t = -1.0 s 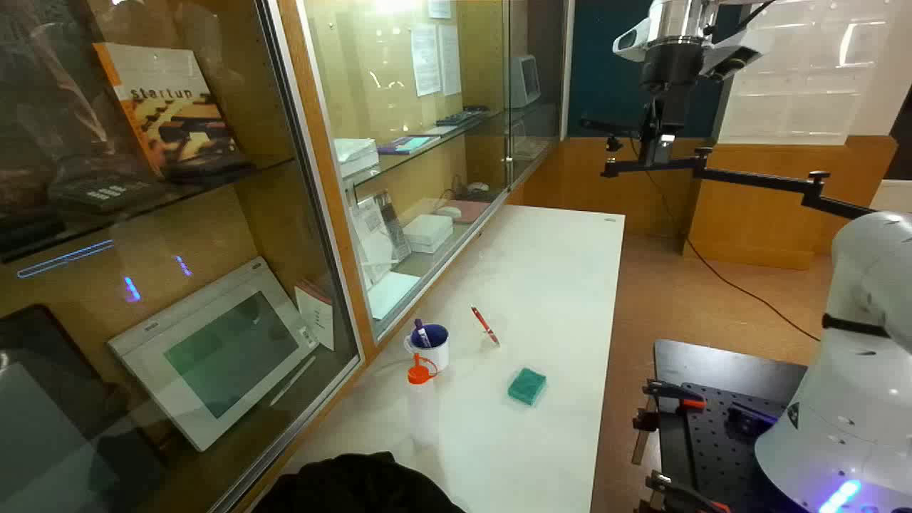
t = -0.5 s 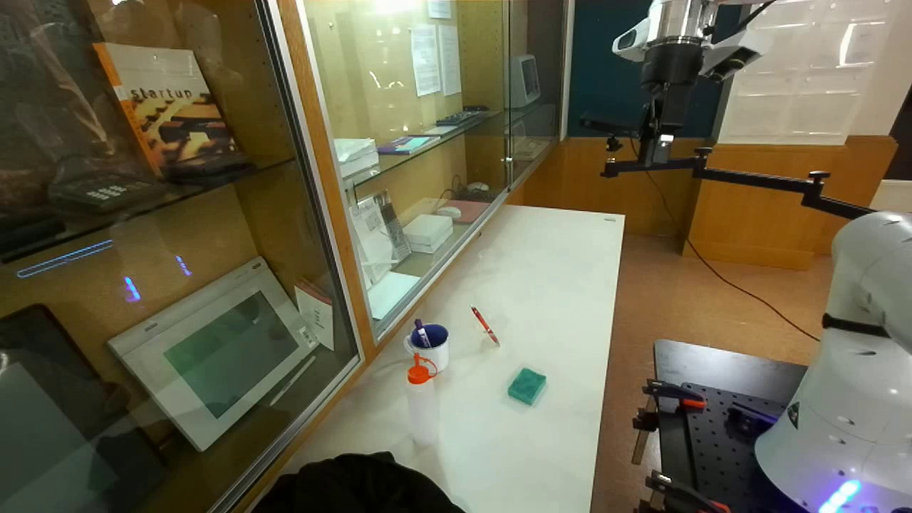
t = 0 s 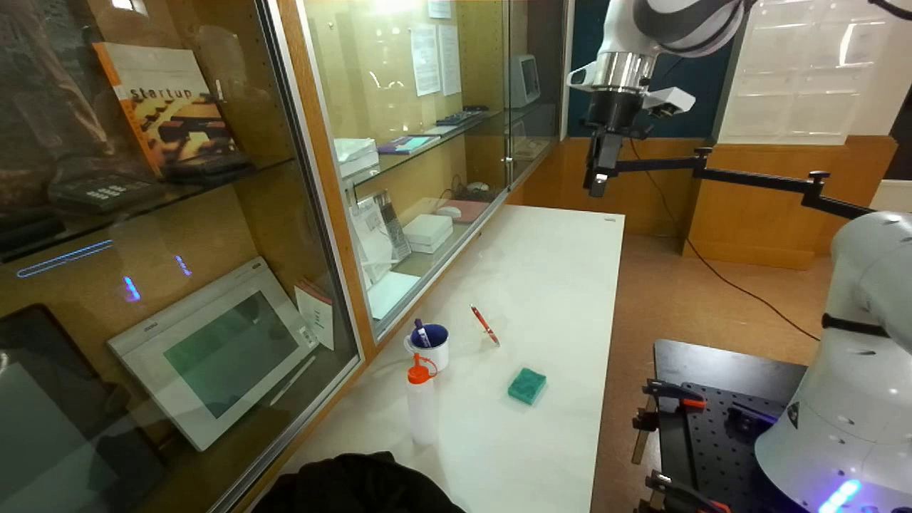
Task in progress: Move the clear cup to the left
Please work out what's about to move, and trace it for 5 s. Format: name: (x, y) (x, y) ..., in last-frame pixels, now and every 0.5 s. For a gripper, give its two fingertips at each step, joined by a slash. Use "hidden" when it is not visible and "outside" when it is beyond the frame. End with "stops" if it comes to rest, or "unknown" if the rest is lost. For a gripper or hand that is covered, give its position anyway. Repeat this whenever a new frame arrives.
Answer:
gripper: (587, 188)/(594, 195) (554, 223)/(557, 238) (557, 235)/(559, 252) (529, 257)/(527, 277) (513, 289)/(511, 310) (503, 304)/(502, 326) (492, 316)/(493, 339) (489, 331)/(490, 345) (488, 336)/(488, 339) (489, 332)/(489, 334) (497, 322)/(497, 324)

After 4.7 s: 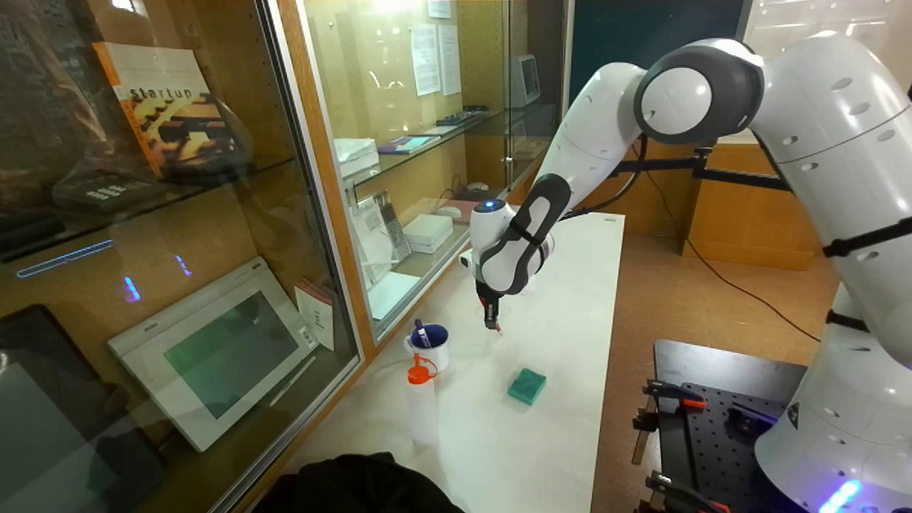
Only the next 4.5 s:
clear plastic cup: (489, 322) (494, 321) (493, 355) (492, 391) (489, 424) (483, 437) (486, 469) (482, 487) stops
red pen: (489, 313) (491, 313) (487, 347) (483, 382) (478, 414) (471, 426) (475, 456) (474, 476) (475, 486) (476, 490)
gripper: (492, 326)/(492, 328) (498, 327)/(498, 329) (503, 357)/(504, 359) (504, 409)/(506, 411) (506, 429)/(508, 431) (497, 442)/(499, 445) (504, 474)/(507, 476) (495, 497)/(501, 502) (484, 495)/outside (490, 420)/(526, 465)

